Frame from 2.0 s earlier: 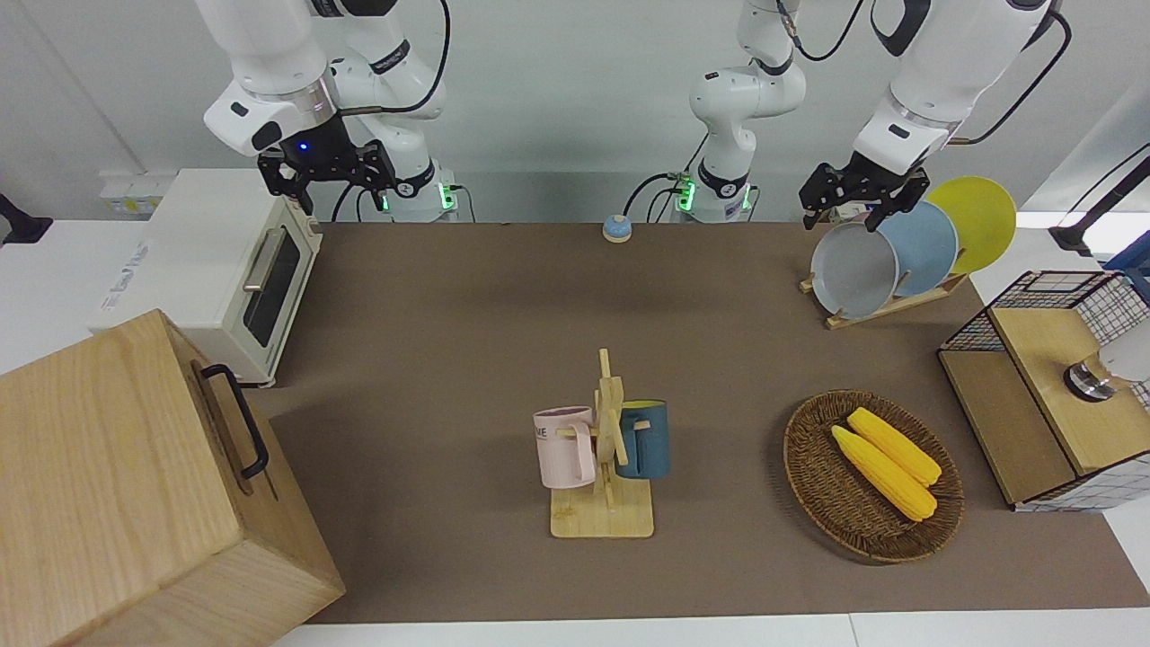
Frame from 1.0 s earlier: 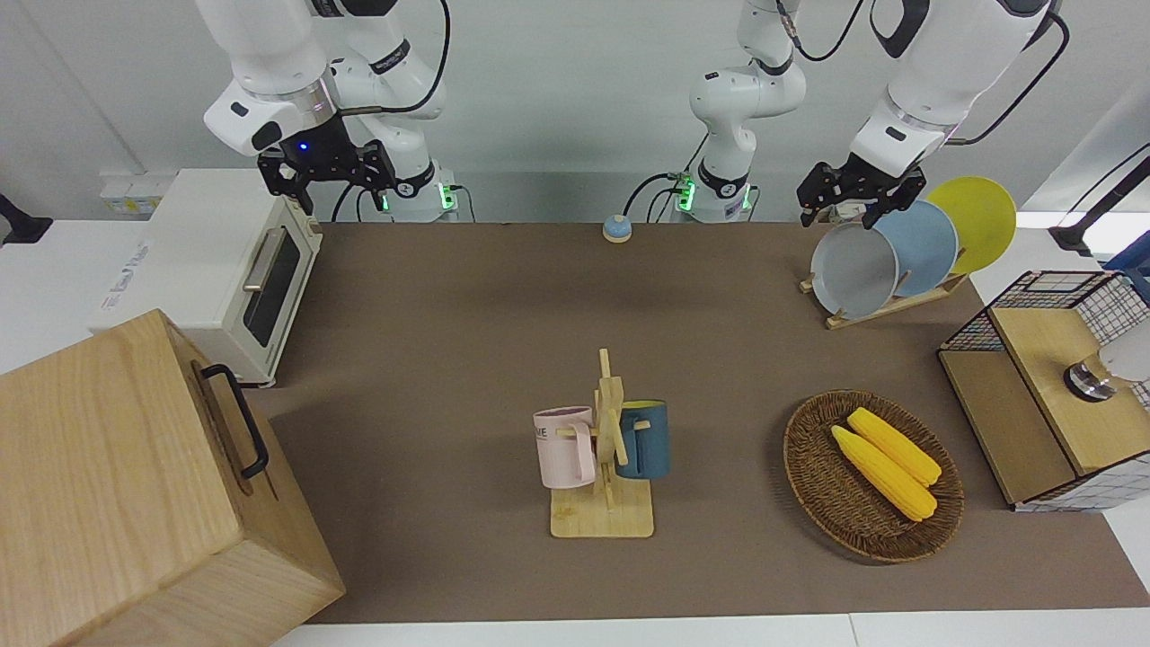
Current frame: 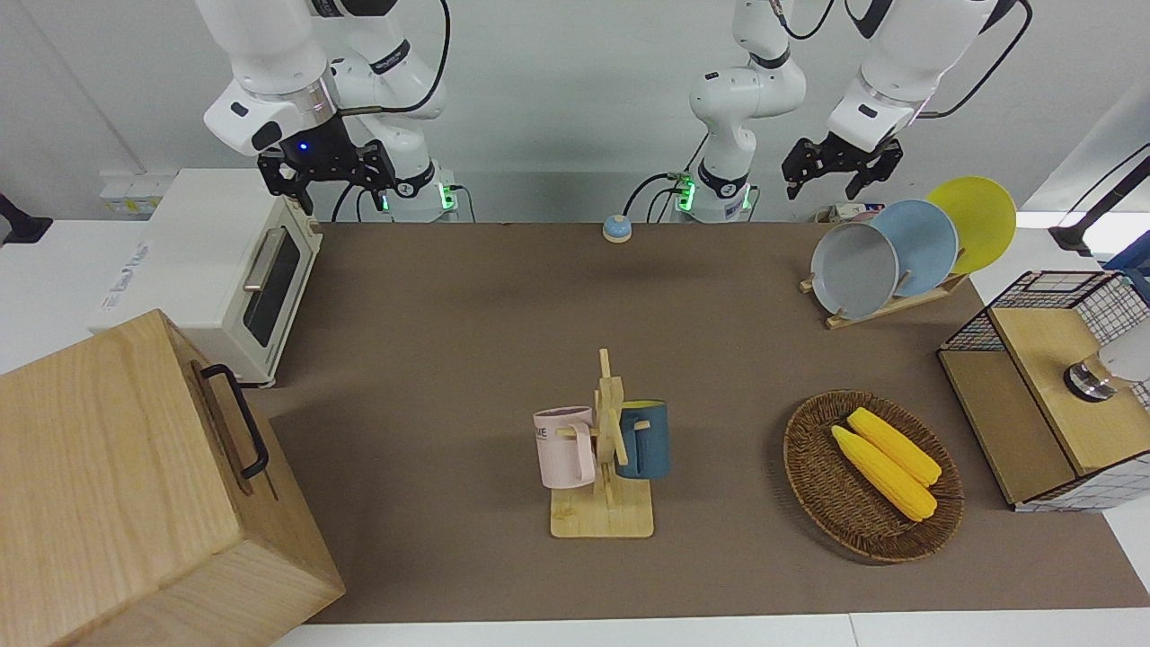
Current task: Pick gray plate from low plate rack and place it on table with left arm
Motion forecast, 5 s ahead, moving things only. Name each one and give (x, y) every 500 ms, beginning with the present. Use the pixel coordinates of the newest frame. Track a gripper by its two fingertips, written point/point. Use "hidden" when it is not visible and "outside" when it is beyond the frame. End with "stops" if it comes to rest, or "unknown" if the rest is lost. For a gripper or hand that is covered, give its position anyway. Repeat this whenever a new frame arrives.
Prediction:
gray plate: (854, 271) (854, 271) (854, 271) (854, 271) (854, 271) (854, 271) (854, 271) (854, 269) (865, 256) (864, 238) (823, 242)
robot's left gripper: (793, 196)/(847, 195) (806, 203)/(856, 200) (850, 213)/(900, 203) (866, 231)/(913, 218) (865, 248)/(911, 234) (857, 256)/(901, 243) (875, 254)/(886, 251) (878, 253)/(885, 252) (891, 237)/(898, 235) (898, 212)/(906, 210) (847, 228)/(854, 228)

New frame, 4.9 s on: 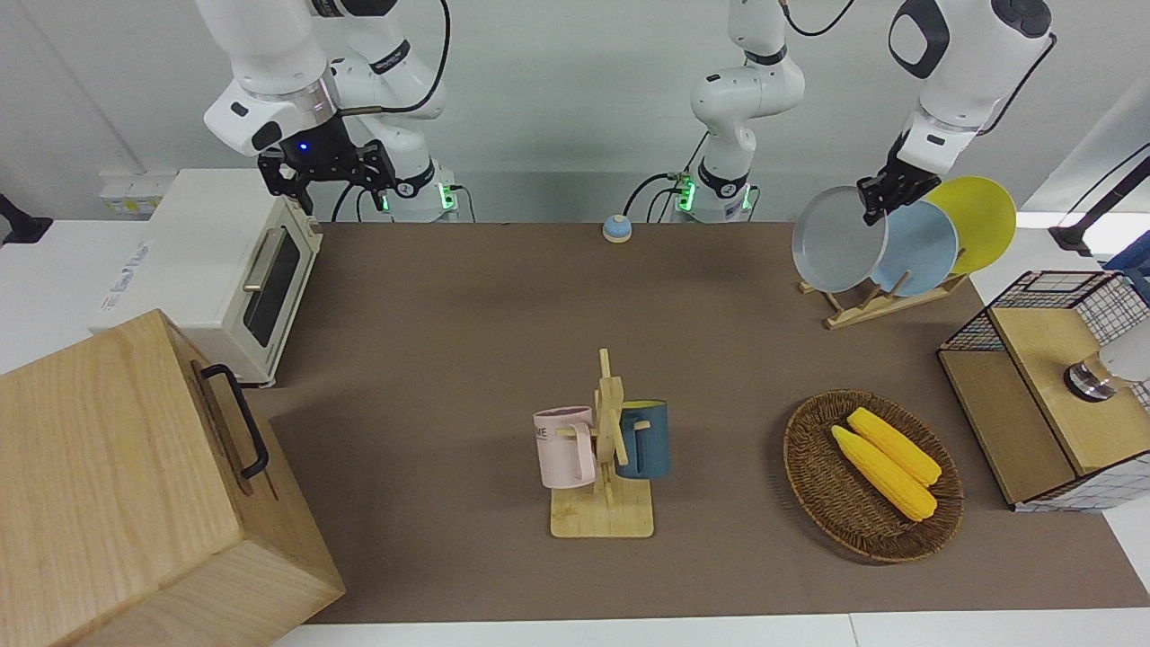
gray plate: (839, 239) (780, 251) (739, 263) (730, 276) (724, 284) (721, 291) (719, 295) stops
robot's left gripper: (866, 222)/(873, 221) (803, 244)/(809, 245) (770, 263)/(774, 266) (761, 277)/(765, 280) (754, 286)/(758, 289) (749, 290)/(755, 294) (745, 284)/(766, 298) (747, 285)/(772, 300) (765, 281)/(799, 293) (797, 256)/(841, 263) (815, 242)/(866, 244)

